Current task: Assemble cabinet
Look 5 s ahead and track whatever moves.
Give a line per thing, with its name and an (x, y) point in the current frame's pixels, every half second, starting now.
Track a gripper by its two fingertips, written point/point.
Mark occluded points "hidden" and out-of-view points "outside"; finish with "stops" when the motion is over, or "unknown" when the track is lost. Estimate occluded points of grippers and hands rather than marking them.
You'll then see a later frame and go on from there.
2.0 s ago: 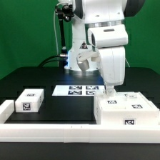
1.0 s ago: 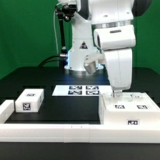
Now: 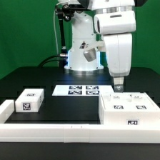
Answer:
gripper: (118, 91)/(116, 83) (118, 92)/(115, 84) (112, 82)/(114, 77) (110, 82)/(121, 77) (110, 78)/(131, 75) (116, 79)/(140, 75) (114, 80)/(139, 78) (114, 86)/(138, 83) (107, 95)/(130, 92) (109, 94)/(133, 92) (105, 100)/(130, 98)

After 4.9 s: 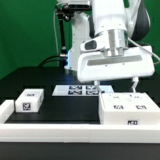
white cabinet body: (129, 109) (129, 109) (129, 109) (129, 109) (129, 109) (129, 105) (129, 100) (129, 94) (129, 94) (127, 94) (126, 94)
white cabinet door with handle: (117, 102) (117, 102) (117, 102) (117, 102) (117, 102) (117, 100) (118, 96) (118, 92) (118, 92) (118, 95) (118, 97)
gripper: (105, 98)/(130, 96) (105, 106)/(130, 104) (111, 105)/(135, 103) (117, 105)/(126, 104) (117, 105)/(125, 104) (115, 90)/(124, 89) (118, 79)/(126, 78) (120, 68)/(130, 67) (120, 67)/(130, 66) (119, 64)/(129, 62) (120, 65)/(130, 64)

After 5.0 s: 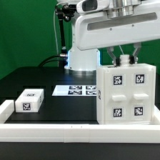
white cabinet body: (126, 94) (129, 96) (127, 96) stops
white cabinet door with handle: (118, 97) (119, 100) (116, 100) stops
gripper: (120, 65)/(130, 64) (124, 67)/(134, 66) (124, 68)/(138, 66) (116, 68)/(147, 65) (115, 68)/(146, 64) (93, 43)/(123, 39) (93, 46)/(123, 42) (53, 62)/(79, 58) (49, 65)/(74, 61) (32, 75)/(56, 72) (22, 88)/(45, 86)

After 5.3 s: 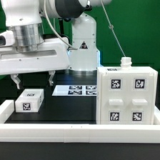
white rectangular cabinet top block: (30, 100) (30, 100) (30, 100) (30, 100) (31, 100) (31, 100) (41, 79) (53, 68) (71, 48) (91, 36) (108, 40)
gripper: (22, 88)/(46, 86) (12, 90)/(36, 89) (14, 94)/(38, 93) (17, 99)/(40, 97) (18, 102)/(41, 101) (20, 102)/(40, 101) (28, 82)/(49, 80) (44, 68)/(66, 66) (61, 47)/(86, 46) (71, 36)/(97, 34) (98, 40)/(125, 40)

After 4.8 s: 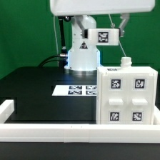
white rectangular cabinet top block: (102, 37) (116, 45) (127, 51) (128, 53) (128, 54) (129, 56) (130, 57) stops
gripper: (88, 38)/(115, 37) (106, 46)/(133, 46) (113, 53)/(140, 52) (116, 53)/(143, 52) (114, 55)/(141, 54) (115, 59)/(142, 59) (113, 60)/(144, 59) (113, 60)/(144, 59) (113, 59)/(143, 58) (114, 60)/(139, 59) (114, 60)/(139, 59)

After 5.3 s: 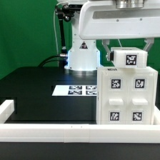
white cabinet body: (126, 96) (128, 97) (129, 97) stops
white cabinet door with handle: (115, 100) (116, 100) (118, 100) stops
white rectangular cabinet top block: (129, 58) (126, 58) (130, 58) (132, 58) stops
gripper: (114, 60)/(140, 59) (117, 60)/(141, 60) (120, 60)/(140, 61) (127, 59)/(135, 62) (127, 56)/(139, 59) (126, 47)/(151, 47) (126, 45)/(158, 42) (127, 46)/(155, 42) (135, 43)/(149, 41) (138, 46)/(138, 43) (142, 51)/(133, 47)

